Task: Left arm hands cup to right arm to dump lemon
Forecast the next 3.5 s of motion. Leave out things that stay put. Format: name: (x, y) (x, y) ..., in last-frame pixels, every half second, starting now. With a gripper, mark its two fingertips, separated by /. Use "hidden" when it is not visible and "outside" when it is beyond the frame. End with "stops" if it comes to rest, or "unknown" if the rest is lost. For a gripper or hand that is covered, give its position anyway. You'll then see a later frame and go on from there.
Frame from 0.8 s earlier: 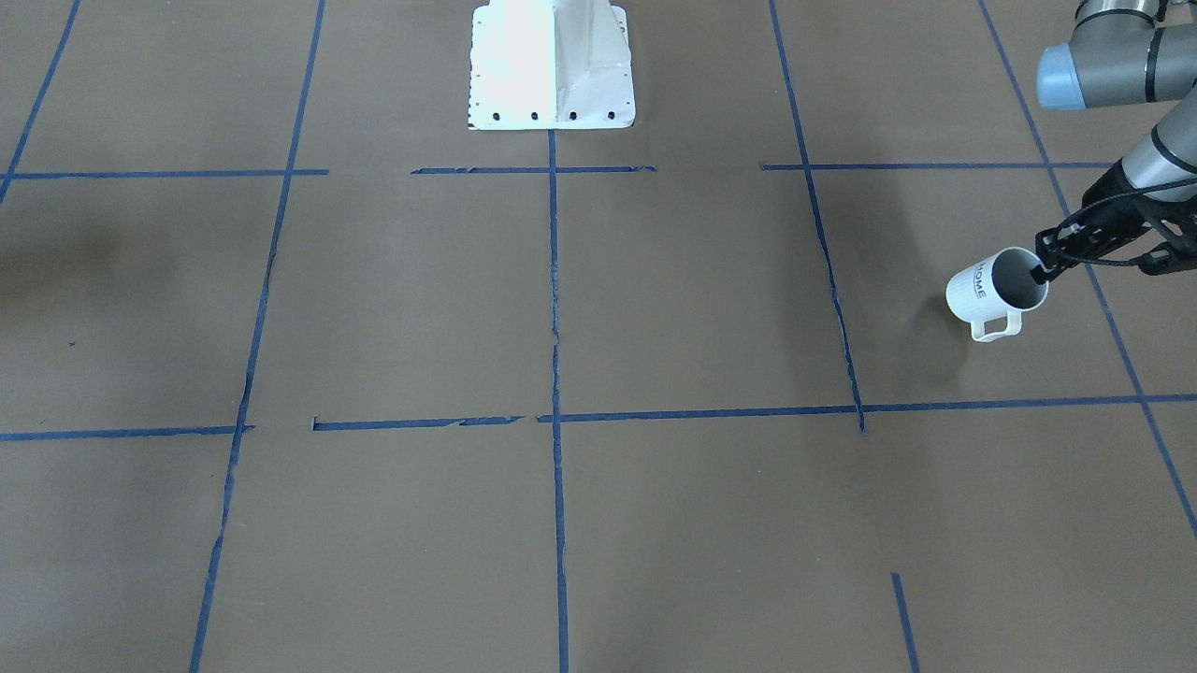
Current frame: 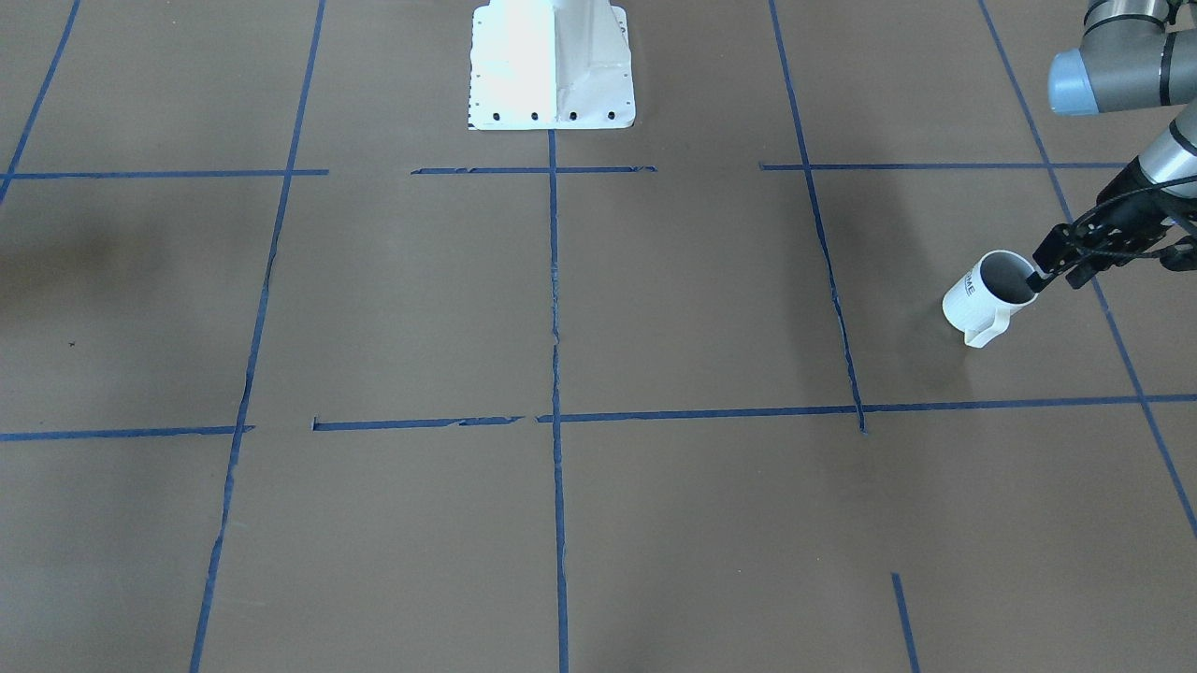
robot's left gripper: (1065, 277)/(1027, 281) (1172, 256)/(1107, 252) outside outside outside outside outside outside

